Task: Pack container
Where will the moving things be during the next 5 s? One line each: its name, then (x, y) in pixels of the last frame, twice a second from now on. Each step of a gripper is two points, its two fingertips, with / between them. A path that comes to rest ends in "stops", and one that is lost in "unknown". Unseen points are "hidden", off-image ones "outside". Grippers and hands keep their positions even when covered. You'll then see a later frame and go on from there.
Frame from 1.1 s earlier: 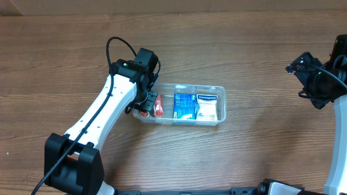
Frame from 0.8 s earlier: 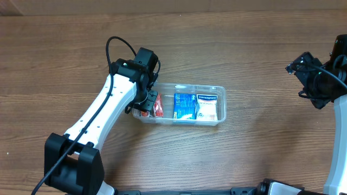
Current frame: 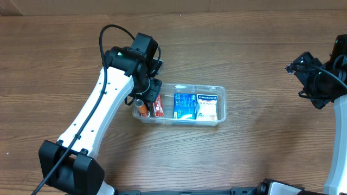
robot's left gripper: (148, 96)/(153, 98) (156, 97)/(160, 98) (156, 97)/(161, 99) (167, 93)/(170, 95) (181, 93)/(184, 95) (109, 83)/(131, 86) (57, 142)/(98, 132) (92, 122)/(125, 116) (78, 139)/(107, 127) (81, 143)/(108, 130) (89, 138)/(118, 136)

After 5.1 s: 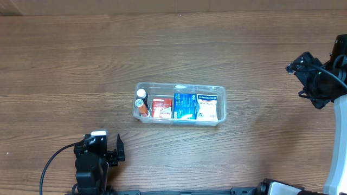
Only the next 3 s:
robot's right gripper: (294, 67)/(316, 92) (294, 67)/(316, 92) (288, 70)/(319, 86) (270, 112)/(304, 119) (259, 116)/(290, 119) (254, 118)/(283, 121) (254, 118)/(283, 121)

